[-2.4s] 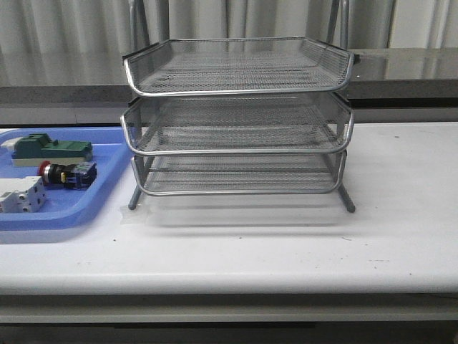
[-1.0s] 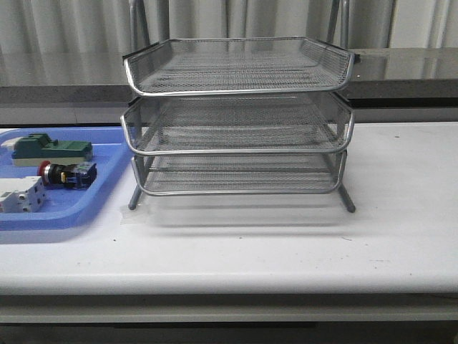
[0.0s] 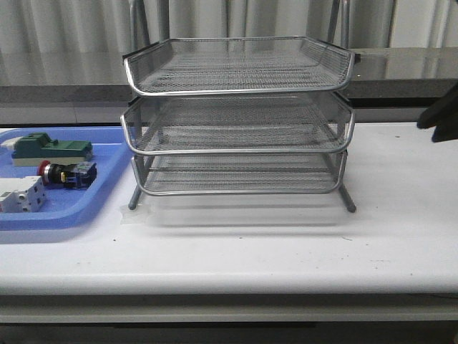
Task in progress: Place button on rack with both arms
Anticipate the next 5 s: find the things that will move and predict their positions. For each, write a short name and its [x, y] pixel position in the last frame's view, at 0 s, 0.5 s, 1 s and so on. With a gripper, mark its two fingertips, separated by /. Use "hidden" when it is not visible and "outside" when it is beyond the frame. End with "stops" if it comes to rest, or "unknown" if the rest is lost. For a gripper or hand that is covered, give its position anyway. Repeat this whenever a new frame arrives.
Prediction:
silver wire mesh tray: [238, 124] [238, 124] [238, 124] [237, 125] [236, 134] [237, 153] [238, 164] stops
robot's right gripper: [433, 125]/[445, 137] [342, 124]/[364, 153] [313, 139]/[333, 166] [316, 155]/[324, 166] [320, 185]/[328, 197] [353, 237]/[363, 251] [361, 213]/[404, 259] [433, 206]/outside outside outside outside

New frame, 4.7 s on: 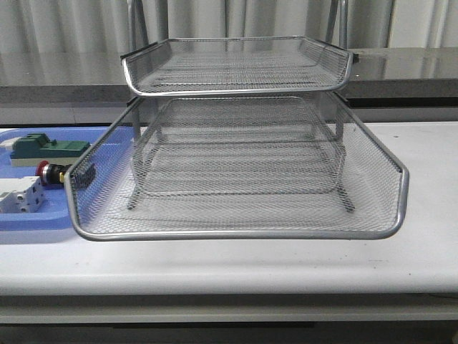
red-capped push button switch: [67, 175] [67, 175] [67, 175] [67, 175] [67, 175] [67, 175] [67, 174] [51, 120] [41, 66] [51, 16] [162, 65]
robot's left gripper: outside outside outside outside/[35, 86] [60, 138]/[73, 157] [75, 167]/[82, 187] [77, 177]/[81, 191] [72, 141]/[76, 151] [37, 51]/[41, 62] [50, 2]/[51, 14] [192, 72]/[194, 87]

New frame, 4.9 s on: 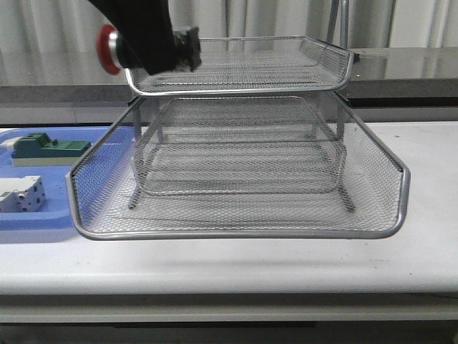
red-capped push button switch: [148, 49] [218, 128] [228, 153] stops
robot's left gripper: [172, 49]/[172, 63] [241, 123]/[247, 140] [244, 125]/[253, 149] [233, 65]/[247, 85] outside outside outside outside outside stops
robot's right gripper: outside outside outside outside outside outside outside outside outside outside [350, 244]/[350, 244]

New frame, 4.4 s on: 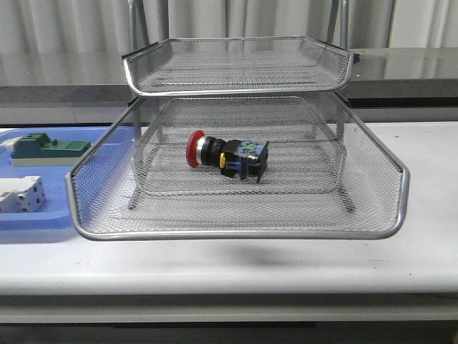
red-capped push button switch: [228, 155] [227, 154] [227, 154] [228, 136] [230, 119] [231, 113] stops
silver wire mesh tray: [238, 166] [237, 165] [237, 165] [237, 146] [238, 131] [238, 125] stops
robot's right gripper: outside [373, 214]/[373, 214] [293, 297]/[293, 297] [254, 235]/[254, 235] [273, 179]/[273, 179] [270, 142]/[270, 142] outside outside outside outside outside

